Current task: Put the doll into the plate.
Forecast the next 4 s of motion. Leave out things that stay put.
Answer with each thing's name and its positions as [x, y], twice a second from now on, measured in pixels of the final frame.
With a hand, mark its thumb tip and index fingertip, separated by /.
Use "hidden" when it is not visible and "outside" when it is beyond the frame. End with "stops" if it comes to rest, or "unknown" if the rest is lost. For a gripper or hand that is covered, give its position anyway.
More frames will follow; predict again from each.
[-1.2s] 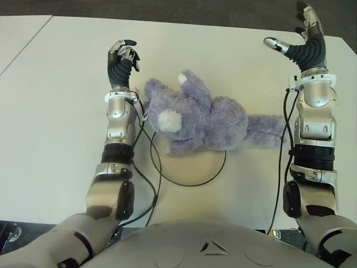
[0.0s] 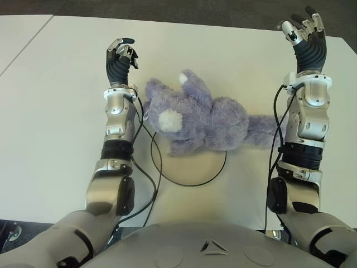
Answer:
purple plush bunny doll: [203, 116] [203, 116] [203, 116] [203, 116] [202, 116] [201, 114] [199, 113] stops
left robot hand: [137, 68]/[134, 41] [137, 68]/[135, 41] [139, 70]/[138, 43] [141, 73]/[142, 46] [143, 75]/[144, 49] [143, 77]/[145, 51] [143, 79]/[144, 53] [142, 82]/[142, 56] [140, 83]/[140, 57]
right robot hand: [279, 26]/[308, 7] [281, 44]/[296, 31] [276, 54]/[289, 42] [266, 64]/[276, 55] [261, 72]/[268, 65] [259, 78]/[264, 71] [257, 78]/[262, 73] stops

